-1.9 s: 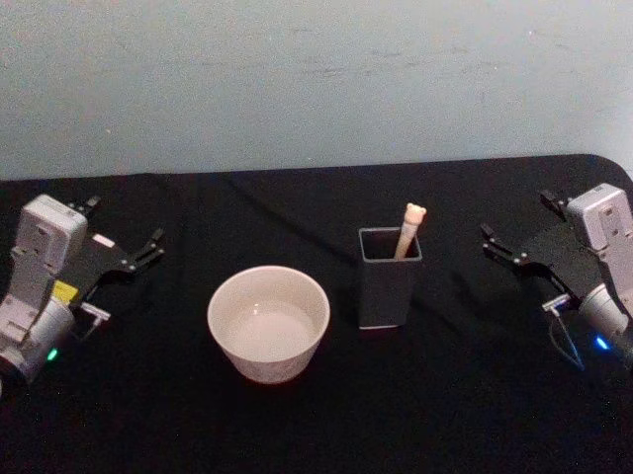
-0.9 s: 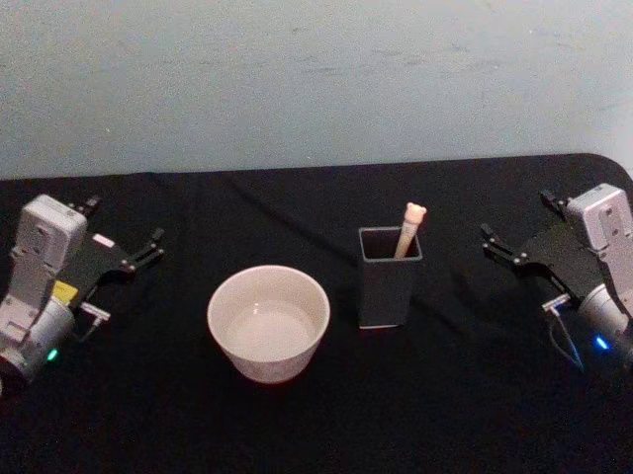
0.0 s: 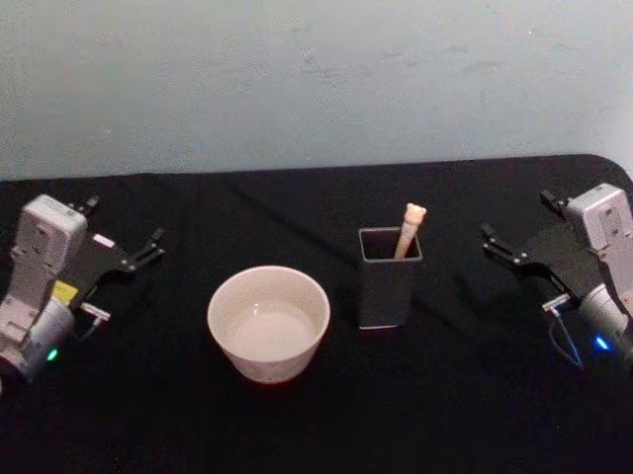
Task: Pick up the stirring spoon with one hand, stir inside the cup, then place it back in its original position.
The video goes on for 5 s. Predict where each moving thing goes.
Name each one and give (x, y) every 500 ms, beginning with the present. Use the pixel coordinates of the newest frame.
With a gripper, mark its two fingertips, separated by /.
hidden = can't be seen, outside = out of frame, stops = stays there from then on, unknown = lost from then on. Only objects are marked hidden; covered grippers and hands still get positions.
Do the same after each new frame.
robot's right gripper: (489, 229)/(546, 197) (489, 229)/(546, 197) (487, 230)/(544, 198) (469, 236)/(521, 202) (443, 258)/(481, 220) (404, 244)/(438, 204) (385, 228)/(419, 192) (380, 229)/(413, 193) (380, 227)/(411, 194) (388, 218)/(404, 200) (394, 214)/(401, 206)

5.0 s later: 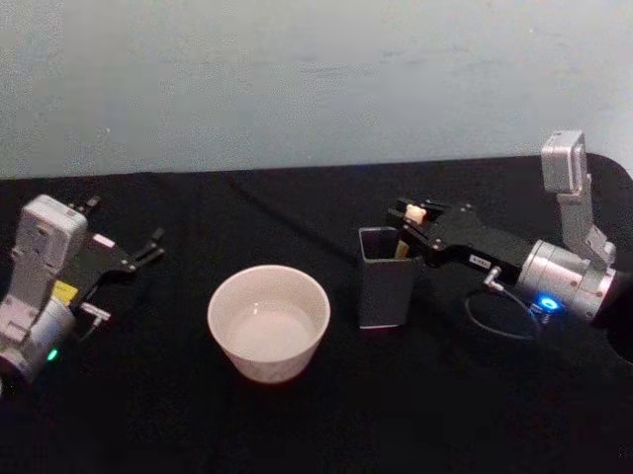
metal spoon with cream bear handle: (400, 257) (388, 247) (388, 220) (386, 180) (331, 181) (289, 227) (267, 259) (271, 265) (274, 271) (295, 287) (270, 312)
robot's right gripper: (394, 214)/(401, 206) (380, 200)/(388, 191) (373, 175)/(381, 163) (382, 126)/(391, 112) (318, 132)/(326, 118) (270, 184)/(276, 169) (246, 217)/(252, 204) (240, 235)/(246, 221) (251, 234)/(257, 220) (272, 249)/(278, 235) (245, 275)/(251, 261)

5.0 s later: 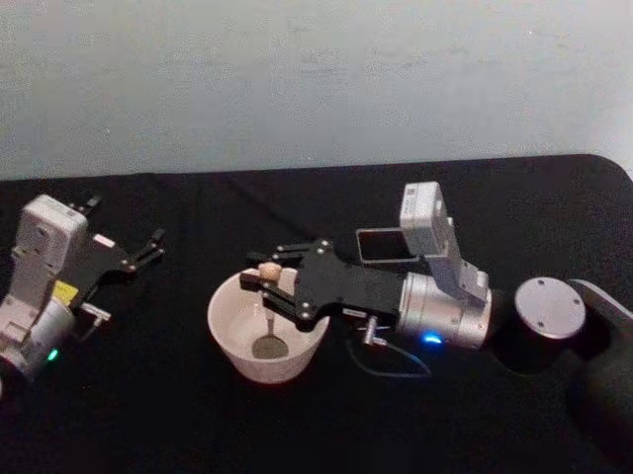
metal spoon with cream bear handle: (270, 312) (268, 281) (290, 280) (282, 299) (264, 303) (272, 272) (294, 274) (291, 307) (255, 295) (269, 273) (287, 270)
robot's right gripper: (245, 275)/(251, 261) (246, 241)/(252, 228) (267, 241)/(273, 228) (275, 268)/(281, 253) (242, 263)/(248, 249) (250, 232)/(257, 219) (273, 235)/(280, 222) (269, 269)/(275, 255) (232, 256)/(238, 242) (247, 231)/(254, 219) (267, 228)/(274, 215)

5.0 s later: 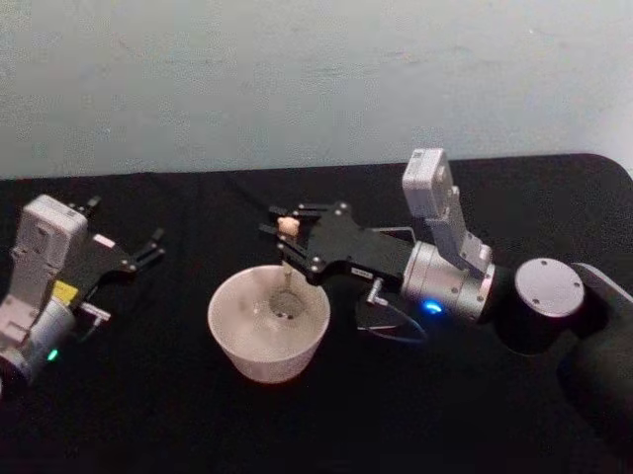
metal spoon with cream bear handle: (287, 270) (296, 293) (275, 282) (269, 266) (292, 230) (336, 180) (390, 170) (394, 202) (395, 227) (396, 246) (393, 256)
robot's right gripper: (267, 228)/(274, 215) (274, 254)/(281, 241) (241, 259)/(247, 245) (250, 221)/(257, 208) (270, 194)/(277, 181) (331, 119)/(340, 105) (387, 122)/(396, 109) (382, 152)/(391, 139) (385, 181)/(394, 171) (385, 199)/(395, 190) (382, 212)/(391, 203)

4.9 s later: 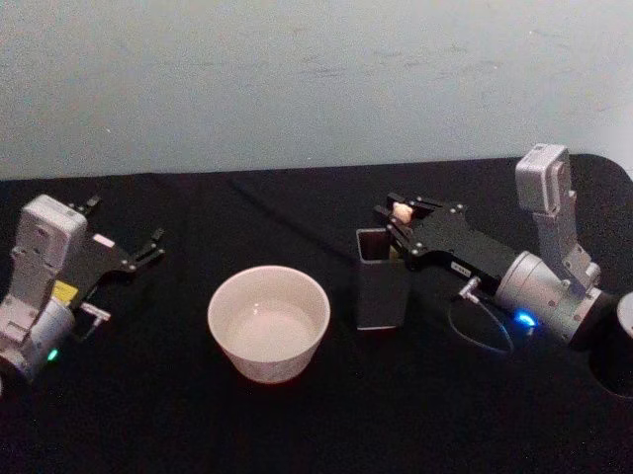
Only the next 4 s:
robot's right gripper: (382, 210)/(391, 202) (382, 211)/(391, 202) (370, 218)/(399, 192) (364, 225)/(407, 186) (422, 135)/(479, 107) (442, 208)/(497, 187) (435, 224)/(488, 202) stops

